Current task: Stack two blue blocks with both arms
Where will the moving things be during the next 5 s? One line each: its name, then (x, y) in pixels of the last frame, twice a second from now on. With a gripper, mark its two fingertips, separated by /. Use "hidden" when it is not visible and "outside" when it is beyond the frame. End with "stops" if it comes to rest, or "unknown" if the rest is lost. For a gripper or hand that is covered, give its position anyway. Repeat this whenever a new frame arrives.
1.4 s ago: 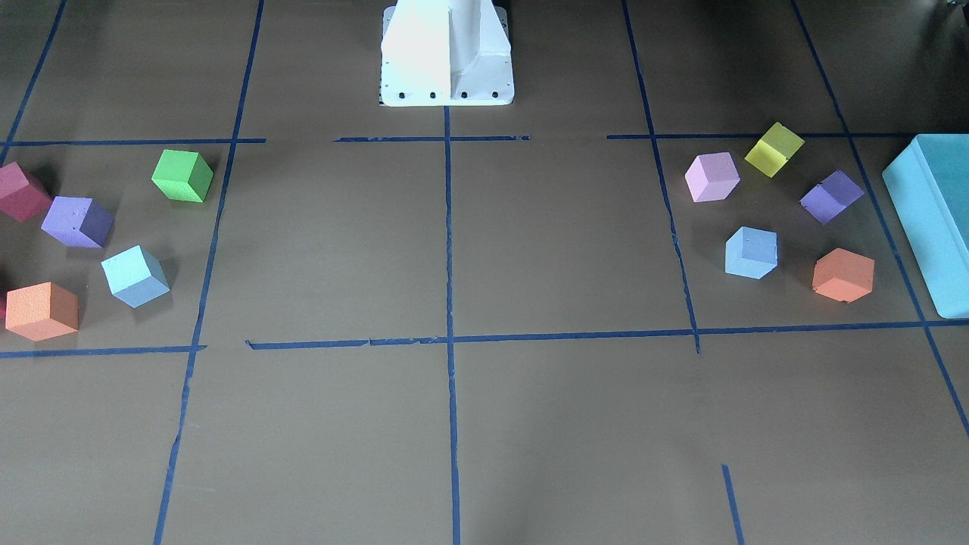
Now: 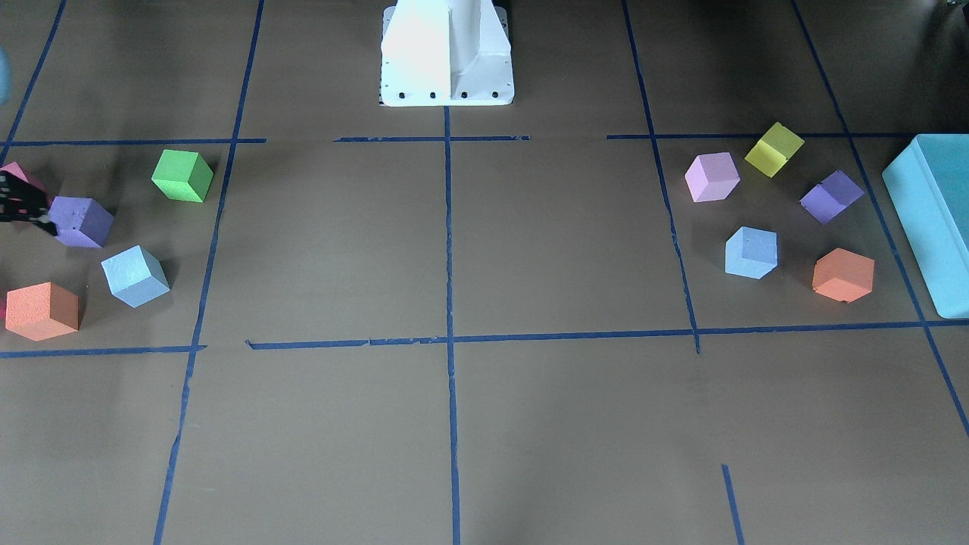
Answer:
light blue block: (135, 276) (135, 276) (135, 276) (167, 276) (232, 277) (298, 278) (355, 278) (399, 277) (444, 276) stops
robot's right gripper: (56, 234)/outside (138, 245)/(80, 273) (147, 253)/(91, 278) (156, 260)/(104, 284) (165, 271)/(130, 286) (257, 275)/(225, 284) (403, 273)/(370, 273) (454, 270)/(423, 268) (475, 270)/(425, 266) (456, 278)/(399, 276) (293, 283)/(226, 293)

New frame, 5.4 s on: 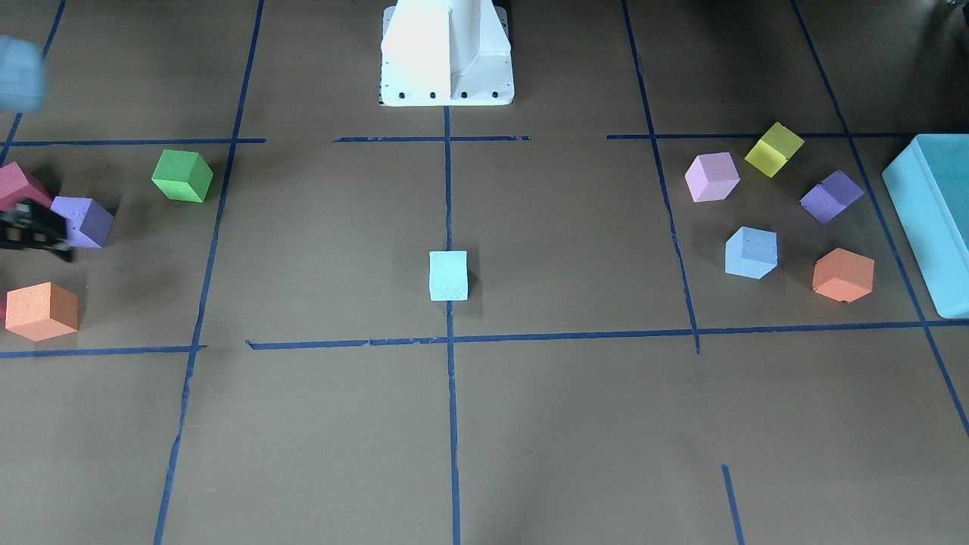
light blue block: (751, 253) (751, 253) (751, 253) (751, 253) (751, 253) (751, 253) (738, 255) (725, 257) (633, 258) (519, 258) (464, 253)
robot's left gripper: outside outside (945, 207)/(888, 190) (852, 243)/(798, 227) (796, 253)/(744, 240) (776, 254)/(726, 244) (769, 255)/(723, 245) (739, 258)/(711, 251) (667, 252)/(636, 248) (529, 253)/(497, 252) (470, 247)/(438, 247)
robot's right gripper: (70, 257)/outside outside outside stops

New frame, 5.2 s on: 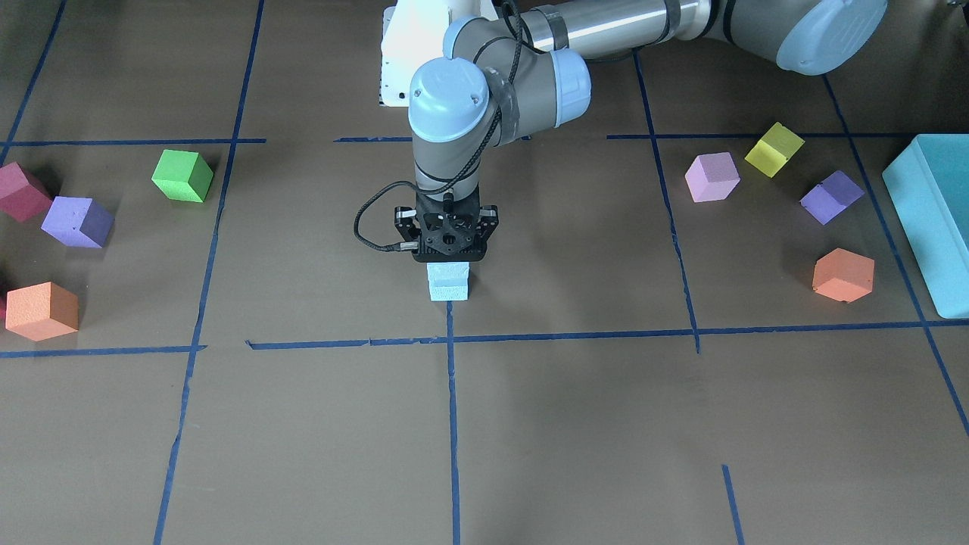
robot's left gripper: (463, 250)/(431, 251) (462, 257)/(427, 257) (473, 255)/(419, 256) (476, 251)/(418, 251) (575, 247)/(517, 241) (785, 234)/(726, 213) outside/(930, 180) outside outside stops

